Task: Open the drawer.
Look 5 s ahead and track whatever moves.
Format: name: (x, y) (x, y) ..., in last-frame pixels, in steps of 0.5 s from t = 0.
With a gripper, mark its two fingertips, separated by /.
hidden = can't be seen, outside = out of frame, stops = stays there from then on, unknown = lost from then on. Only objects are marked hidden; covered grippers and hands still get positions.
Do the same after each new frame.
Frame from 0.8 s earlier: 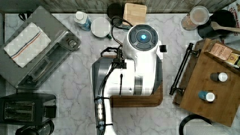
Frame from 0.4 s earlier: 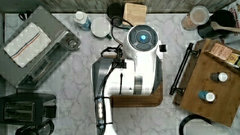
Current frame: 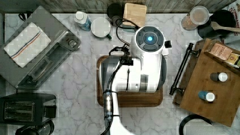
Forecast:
gripper: (145, 63)/(130, 53) (161, 63)/(145, 54) (187, 63)/(171, 54) (199, 68)/(182, 59) (191, 68)/(175, 61) (189, 65)/(173, 58) (191, 66)/(176, 59) (189, 71)/(175, 64) (185, 70)/(171, 63) (181, 76)/(168, 68) (180, 78)/(167, 70)

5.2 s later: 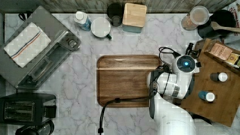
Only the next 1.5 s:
wooden drawer with black handle: (195, 76) (194, 75) (191, 74) (184, 71)
gripper: (180, 77)/(167, 69) (179, 77)/(166, 69) (176, 75)/(164, 67) (170, 72)/(159, 62)

